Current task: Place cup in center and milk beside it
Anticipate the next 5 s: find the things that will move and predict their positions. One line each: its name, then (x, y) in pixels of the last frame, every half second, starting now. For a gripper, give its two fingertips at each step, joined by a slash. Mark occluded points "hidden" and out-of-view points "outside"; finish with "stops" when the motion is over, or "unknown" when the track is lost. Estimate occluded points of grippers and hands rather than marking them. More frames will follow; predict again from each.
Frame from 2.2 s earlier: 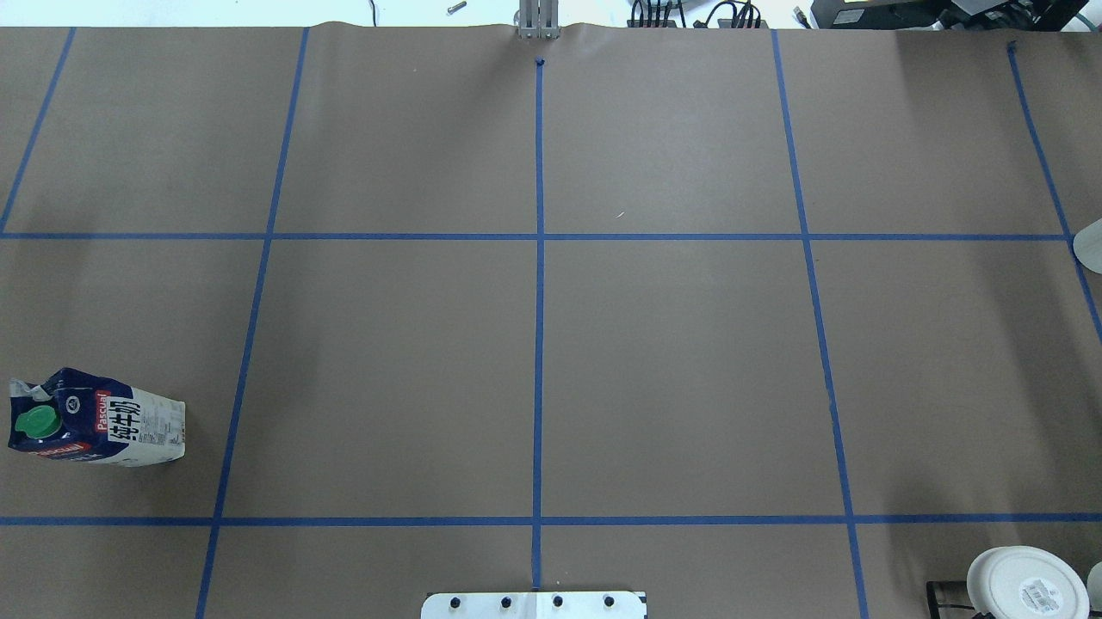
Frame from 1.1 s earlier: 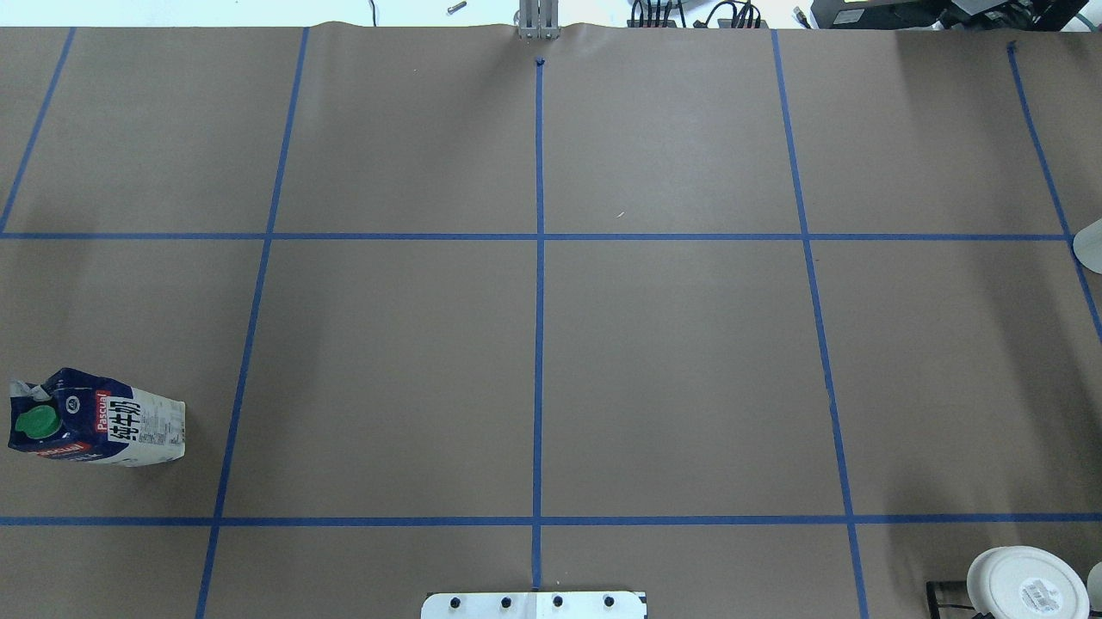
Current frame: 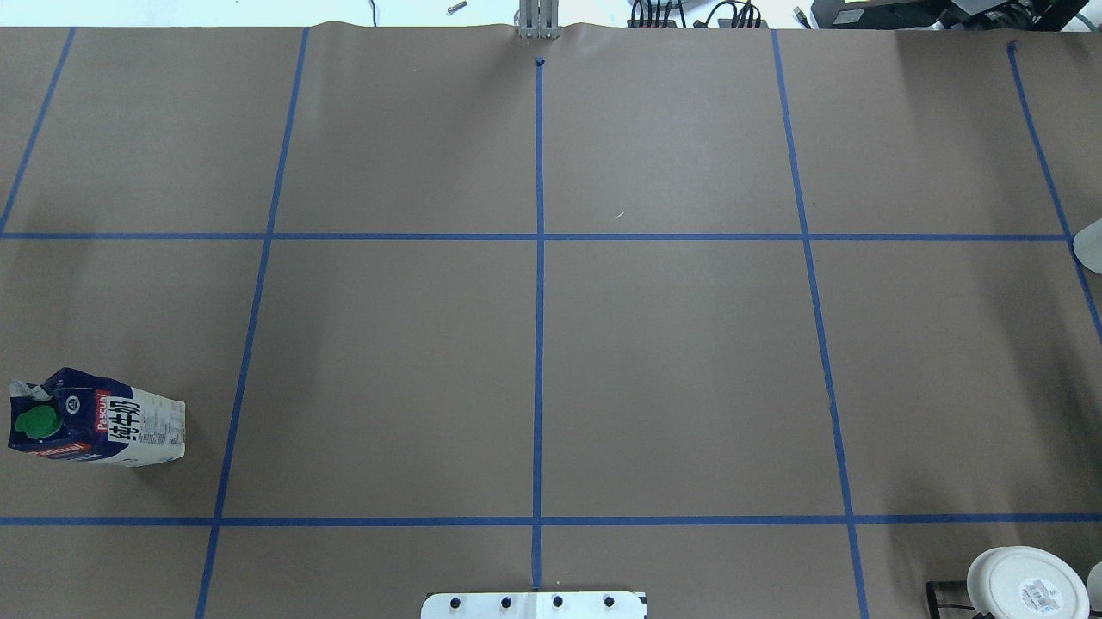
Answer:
white mug: (1092, 244) (1092, 244) (1092, 244) (1098, 239) (1056, 212) (1006, 188) (889, 246) (795, 324) (717, 410) (685, 441) (677, 445)
robot's right gripper: outside outside outside outside outside (993, 192)/(996, 191) (869, 242)/(872, 241) (761, 312)/(764, 312) (686, 404)/(689, 404) (647, 442)/(653, 442) (611, 423)/(665, 417)

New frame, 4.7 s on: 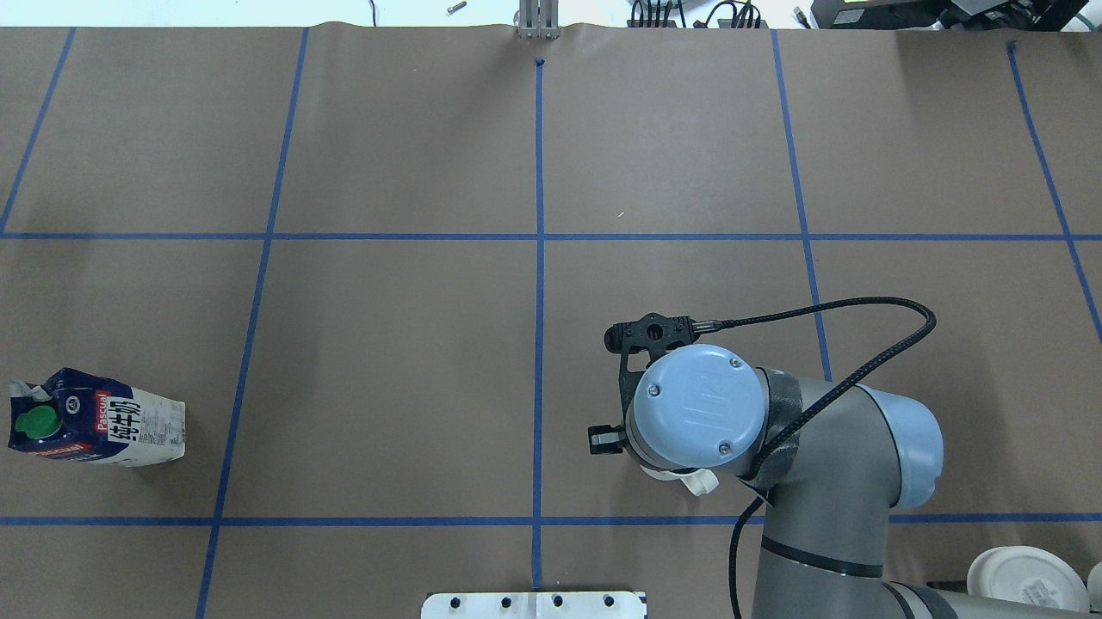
blue and white milk carton with green cap: (98, 420) (98, 420) (98, 420) (98, 420) (98, 420) (98, 420) (98, 420) (102, 418) (134, 402) (174, 387) (251, 371)
robot's left gripper: outside outside outside outside outside (1, 374)/(78, 370) (40, 411)/(119, 407) (57, 417)/(112, 415) (71, 408)/(114, 406) (127, 379)/(166, 377) (249, 361)/(288, 357)
robot's right gripper: (637, 442)/(652, 440) (604, 391)/(678, 385) (705, 231)/(782, 223) (921, 140)/(995, 120) outside outside outside stops

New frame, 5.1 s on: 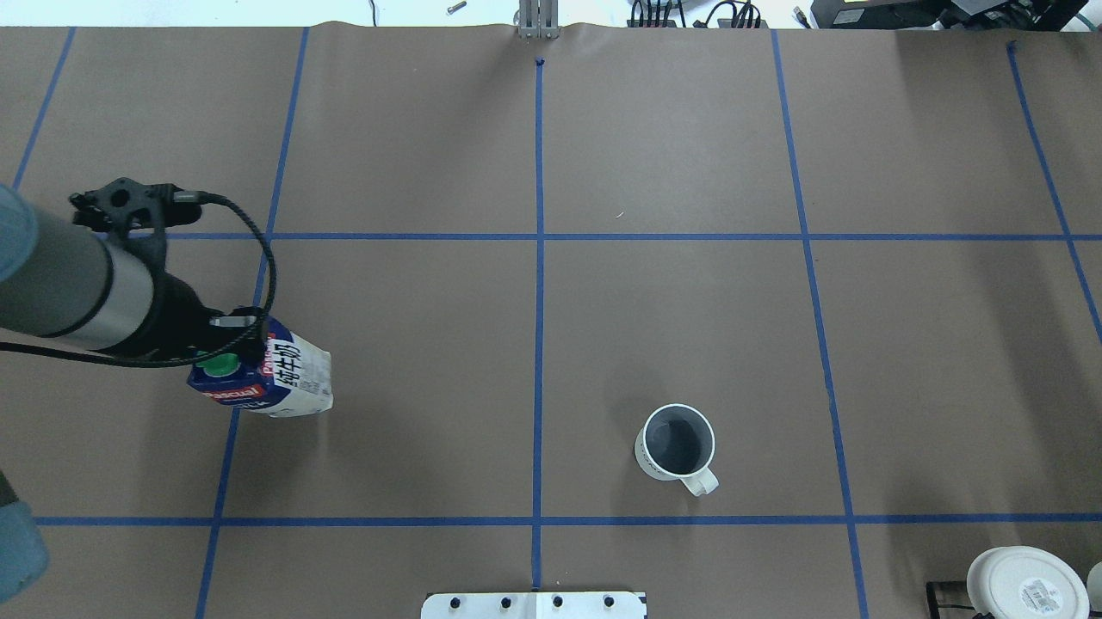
blue and white milk carton with green cap: (263, 368) (430, 403) (534, 420) (569, 421) stops
robot's left gripper: (274, 366)/(314, 363) (425, 398)/(464, 394) (509, 415)/(548, 413) (542, 418)/(579, 416) (532, 419)/(599, 417) (458, 332)/(542, 330) (191, 192)/(264, 215) outside outside outside outside

